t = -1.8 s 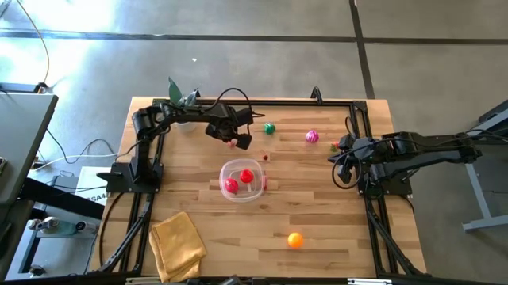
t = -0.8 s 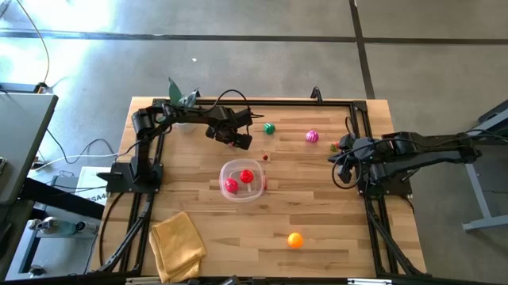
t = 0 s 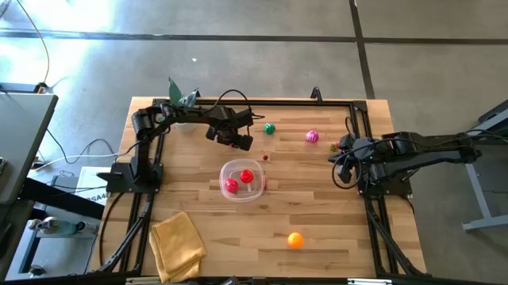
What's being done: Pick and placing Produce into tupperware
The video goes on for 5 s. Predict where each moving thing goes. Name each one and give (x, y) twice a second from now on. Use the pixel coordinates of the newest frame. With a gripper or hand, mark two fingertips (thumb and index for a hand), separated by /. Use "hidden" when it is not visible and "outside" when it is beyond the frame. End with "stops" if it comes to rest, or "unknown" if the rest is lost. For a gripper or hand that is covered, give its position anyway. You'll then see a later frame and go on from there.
small pink fruit: (232, 142) (233, 158) (234, 174) hidden hidden hidden (231, 173) stops
robot's left gripper: (229, 144)/(234, 146) (230, 135)/(235, 137) (228, 159)/(233, 162) (231, 174)/(236, 176) (230, 175)/(235, 177) (229, 173)/(236, 177) (235, 167)/(241, 171) (261, 124)/(267, 126) (280, 119)/(286, 120) (267, 122)/(274, 123) (270, 127)/(276, 128)

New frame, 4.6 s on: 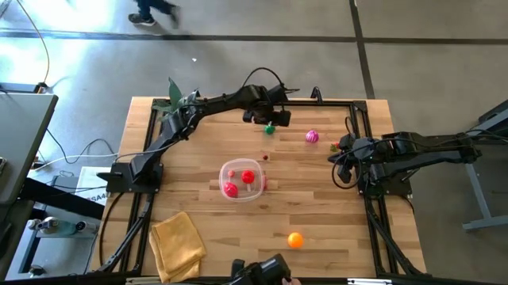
green round produce: (269, 128) hidden hidden hidden (251, 113) stops
hand on the left: outside outside outside outside (245, 283)/(230, 274) (248, 281)/(228, 272) (250, 278)/(227, 270) stops
hand on the right: (283, 280)/(289, 277) (283, 276)/(287, 271) (275, 272)/(279, 263) (261, 263)/(265, 250) (256, 254)/(261, 241) (255, 251)/(259, 238) stops
robot's left gripper: (268, 123)/(274, 124) (270, 127)/(276, 127) (267, 124)/(273, 124) (249, 114)/(256, 112) (247, 110)/(253, 107) (244, 110)/(256, 105) (244, 114)/(256, 109) (244, 116)/(255, 111) stops

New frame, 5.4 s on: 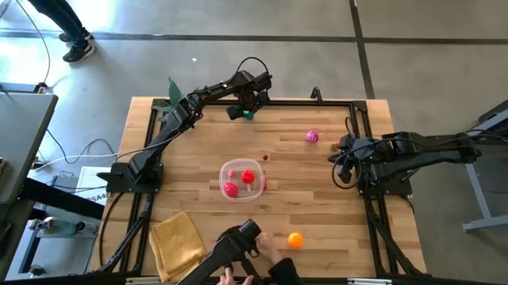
green round produce: (248, 114) (245, 117) (261, 126) (296, 129) (313, 125) stops
hand on the right: (252, 249)/(257, 235) (260, 273)/(265, 266) outside outside outside outside outside outside outside outside outside
robot's left gripper: (244, 116)/(253, 112) (237, 114)/(248, 111) (244, 139)/(259, 138) (231, 157)/(247, 156) (240, 143)/(253, 153) (258, 131)/(271, 141) (264, 140)/(277, 148) (271, 152)/(274, 166) stops

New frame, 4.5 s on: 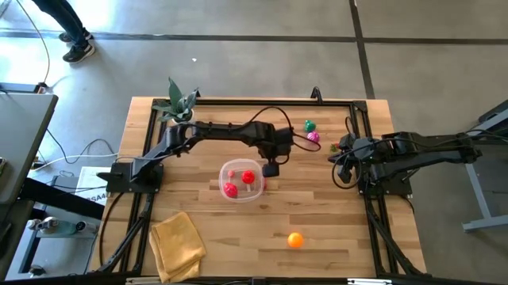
robot's left gripper: (273, 152)/(274, 166) (272, 151)/(274, 164) (273, 152)/(274, 162) (272, 151)/(273, 159) (271, 153)/(272, 161) (268, 150)/(271, 157) (264, 146)/(269, 153) (264, 151)/(270, 157) stops

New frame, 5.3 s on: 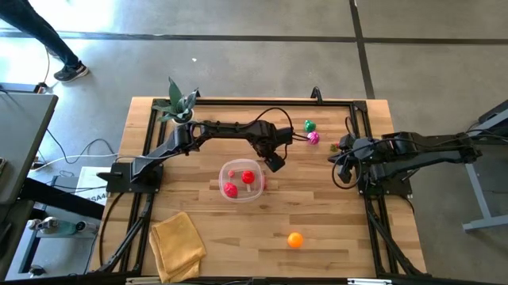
robot's left gripper: (264, 154)/(269, 160) (264, 154)/(268, 160) (265, 155)/(268, 158) (265, 155)/(268, 158) (265, 155)/(268, 158) (261, 147)/(264, 151) (255, 167)/(256, 171) (249, 185)/(250, 187) (251, 186)/(252, 188) (251, 185)/(253, 188) (252, 182)/(254, 186)

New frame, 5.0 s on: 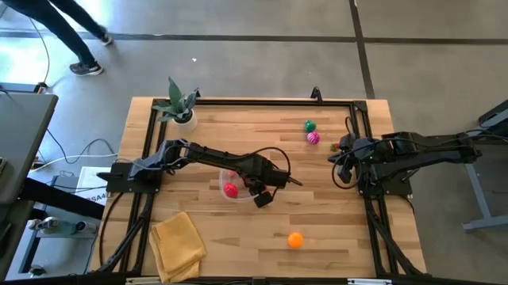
robot's left gripper: (252, 182)/(254, 186) (272, 167)/(274, 171) (270, 174)/(271, 178) (263, 178)/(265, 183) (258, 182)/(259, 186) (257, 184)/(259, 189) (271, 173)/(273, 177) (268, 172)/(270, 176) (266, 173)/(269, 177) (265, 176)/(267, 180) (264, 176)/(266, 180)

